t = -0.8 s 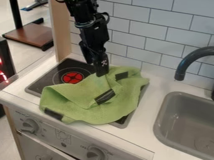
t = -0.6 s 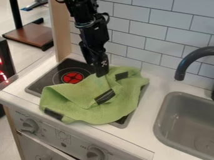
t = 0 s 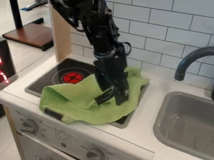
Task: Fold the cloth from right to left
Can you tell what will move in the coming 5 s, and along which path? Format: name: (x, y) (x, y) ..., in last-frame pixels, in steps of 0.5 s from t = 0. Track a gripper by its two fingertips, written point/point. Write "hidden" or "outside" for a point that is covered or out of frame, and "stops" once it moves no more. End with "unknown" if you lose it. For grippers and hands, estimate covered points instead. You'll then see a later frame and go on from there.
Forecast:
green cloth: (97, 97) (97, 97) (97, 97) (98, 98) (102, 99) (105, 98) (101, 93) (98, 93) (94, 89) (97, 90) (100, 95)
black robot gripper: (104, 91)/(121, 104) (115, 104)/(132, 121) (120, 109)/(134, 124) (124, 113)/(130, 120) (130, 107)/(134, 111) (131, 93)/(135, 97) (108, 75)/(112, 79) (91, 82)/(94, 86) (84, 90)/(88, 93) (81, 88)/(91, 93) (84, 77)/(99, 86)

